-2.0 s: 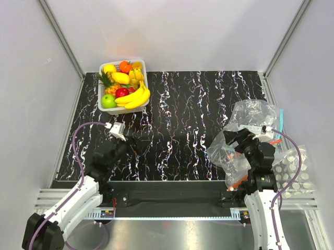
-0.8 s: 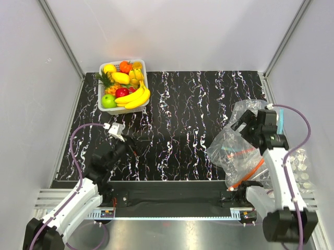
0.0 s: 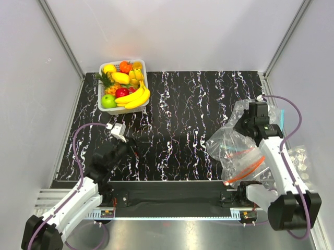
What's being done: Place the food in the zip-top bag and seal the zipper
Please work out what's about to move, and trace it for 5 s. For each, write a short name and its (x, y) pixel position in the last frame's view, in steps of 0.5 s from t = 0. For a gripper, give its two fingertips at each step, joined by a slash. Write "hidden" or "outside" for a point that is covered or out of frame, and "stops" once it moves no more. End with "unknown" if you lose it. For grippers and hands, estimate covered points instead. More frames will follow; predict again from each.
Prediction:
clear zip-top bag with orange zipper: (235, 152) (218, 132) (178, 124) (165, 120) (165, 120) (165, 120) (165, 120) (166, 121) (169, 123) (172, 124) (172, 124)
robot's left gripper: (138, 139)/(151, 142) (138, 139)/(150, 142) (136, 138)/(149, 142) (136, 138)/(149, 141) (152, 135)/(167, 141) (167, 132)/(177, 138) (170, 130)/(177, 135) (169, 135)/(169, 135) (171, 135)/(171, 135) (177, 137)/(177, 137) (176, 134)/(176, 134)
robot's right gripper: (235, 127)/(235, 127) (219, 109)/(219, 109) (175, 89)/(190, 96) (197, 112)/(208, 114) (197, 130)/(203, 131) (201, 129)/(208, 129) (205, 127)/(212, 127) (201, 129)/(208, 129) (186, 135)/(193, 133) (183, 132)/(191, 132) (184, 131)/(191, 132)

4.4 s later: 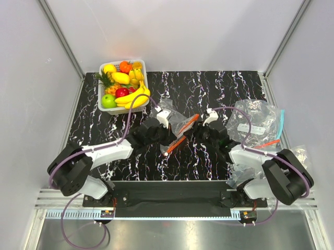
clear zip-top bag with orange zipper: (172, 124) (172, 124) (172, 124) (173, 124) (183, 121) (211, 114) (219, 130) (215, 124) (214, 125) (211, 129) (201, 134)
robot's left gripper: (176, 137)/(176, 137) (176, 135)/(176, 135) (174, 136)/(174, 136) (174, 135)/(174, 135) (174, 133)/(174, 133) (198, 131)/(198, 131) (188, 139)/(197, 141) (192, 130)/(205, 136) (200, 130)/(201, 130) (203, 132)/(203, 132) (185, 141)/(185, 141)
robot's right gripper: (184, 133)/(192, 133) (183, 132)/(189, 132) (185, 131)/(194, 131) (181, 136)/(188, 136) (193, 133)/(193, 133) (223, 118)/(223, 118) (221, 132)/(221, 132) (215, 127)/(215, 127) (211, 128)/(211, 128) (203, 125)/(203, 125) (191, 129)/(194, 128)

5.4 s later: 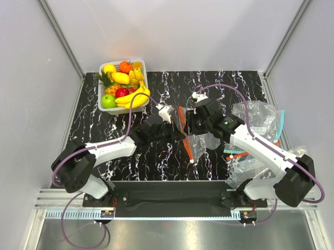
clear zip-top bag with orange zipper: (198, 134) (198, 133) (198, 132) (198, 132) (194, 131) (192, 129) (192, 130) (192, 132) (192, 131) (193, 130) (193, 128)
large yellow banana bunch: (135, 98) (135, 98) (135, 98) (135, 98) (135, 98) (135, 98) (135, 98) (135, 98) (135, 98) (139, 101) (151, 111)
robot's left gripper: (185, 137)/(185, 137) (185, 137)/(185, 137) (185, 136)/(185, 136) (184, 137)/(184, 137) (173, 131)/(179, 131) (146, 113)/(163, 113) (128, 98)/(146, 102) (131, 93)/(147, 100) (133, 92)/(144, 96) (135, 92)/(147, 96) (145, 105)/(154, 108)
robot's right gripper: (185, 130)/(193, 129) (183, 137)/(193, 135) (193, 136)/(198, 135) (196, 128)/(196, 128) (191, 126)/(191, 126) (187, 124)/(187, 124) (188, 125)/(188, 125) (188, 128)/(188, 128) (188, 128)/(188, 128) (189, 124)/(189, 124) (189, 121)/(189, 121)

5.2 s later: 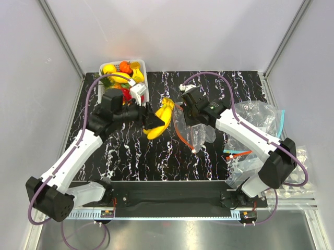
clear zip-top bag with orange zipper: (193, 128) (192, 127) (191, 129) (193, 134) (191, 135) (187, 132) (182, 128) (180, 127) (178, 125) stops
large yellow banana bunch: (160, 119) (164, 134) (169, 137) (170, 135) (170, 137) (169, 138) (169, 135) (169, 133) (169, 131) stops
robot's left gripper: (156, 117)/(164, 122) (161, 132)/(166, 136) (167, 132)/(174, 134) (170, 131)/(178, 132) (170, 132)/(178, 130) (168, 132)/(176, 127) (167, 127)/(173, 122) (165, 129)/(170, 122) (164, 125)/(169, 117) stops
robot's right gripper: (188, 121)/(188, 121) (187, 120)/(187, 120) (186, 125)/(186, 125) (182, 129)/(182, 129) (179, 135)/(179, 135) (177, 138)/(177, 138) (178, 140)/(180, 139) (177, 141)/(177, 141) stops

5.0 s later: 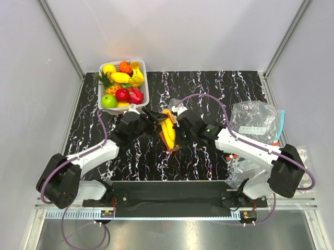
clear zip-top bag with orange zipper: (177, 126) (178, 127) (181, 132) (184, 136) (185, 134) (186, 134) (184, 122) (188, 116) (196, 126) (193, 132) (192, 132)
large yellow banana bunch: (169, 130) (171, 131) (178, 134) (184, 137) (185, 135) (185, 136) (180, 126) (185, 121) (199, 132) (196, 136) (195, 136)
robot's left gripper: (165, 125)/(168, 116) (167, 124)/(173, 117) (165, 123)/(176, 115) (161, 121)/(175, 117) (152, 134)/(166, 132) (162, 135)/(169, 134) (168, 123)/(168, 123) (179, 106)/(179, 106) (176, 115)/(179, 115) (138, 100)/(155, 98) (108, 96)/(126, 92)
robot's right gripper: (176, 142)/(176, 142) (177, 141)/(177, 141) (175, 133)/(175, 133) (181, 130)/(181, 130) (184, 127)/(184, 127) (185, 126)/(185, 126) (191, 126)/(191, 126) (204, 119)/(204, 119) (204, 121)/(204, 121) (199, 122)/(199, 122) (198, 123)/(198, 123)

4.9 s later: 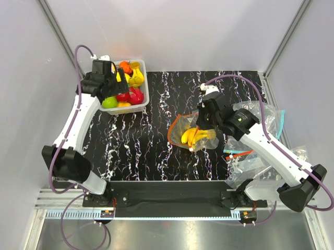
red apple: (123, 95) (123, 95) (123, 95) (127, 96) (149, 101) (177, 123) (186, 132) (194, 132) (198, 130) (202, 131) (202, 131)
robot's left gripper: (107, 93)/(126, 89) (111, 99)/(127, 97) (116, 95)/(130, 94) (118, 96)/(129, 95) (141, 101)/(151, 100) (171, 123)/(180, 126) (178, 131)/(188, 133) (188, 130)/(198, 132) (184, 128)/(198, 133) (158, 114)/(174, 117) (114, 100)/(132, 96)

